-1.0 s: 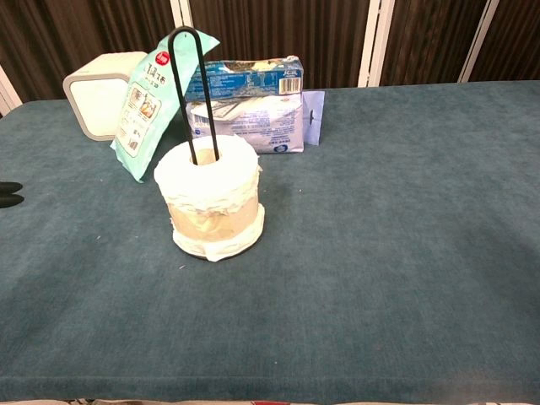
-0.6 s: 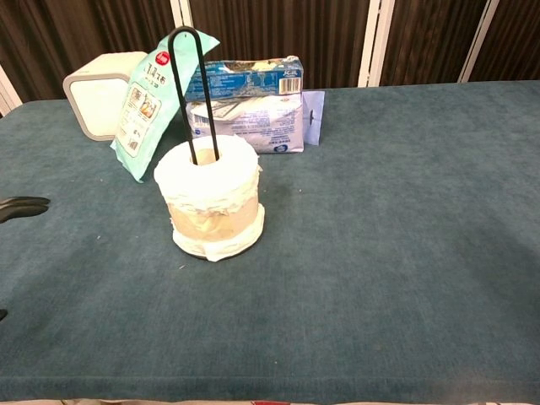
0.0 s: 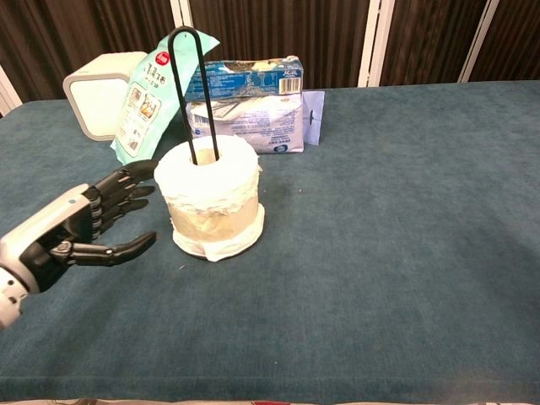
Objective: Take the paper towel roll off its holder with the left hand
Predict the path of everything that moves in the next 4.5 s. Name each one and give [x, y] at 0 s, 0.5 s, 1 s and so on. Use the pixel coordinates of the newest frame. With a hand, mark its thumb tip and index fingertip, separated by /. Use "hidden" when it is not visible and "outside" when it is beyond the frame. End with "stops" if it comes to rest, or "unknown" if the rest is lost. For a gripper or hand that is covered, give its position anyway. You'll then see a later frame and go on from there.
white paper towel roll: [211, 197] [220, 193] [228, 187] [231, 165] [200, 90] [133, 8] [73, 34] [74, 144] [88, 186] [86, 200]
black wire towel holder: [209, 152] [217, 150] [225, 145] [233, 139] [228, 132] [220, 122] stops
left robot hand: [155, 235]/[159, 164] [198, 217]/[182, 154] [223, 197]/[194, 147] [224, 164]/[192, 121] [219, 132]/[181, 92] outside [30, 21]/[4, 0] [64, 154]/[34, 99] [74, 192]/[58, 128] outside

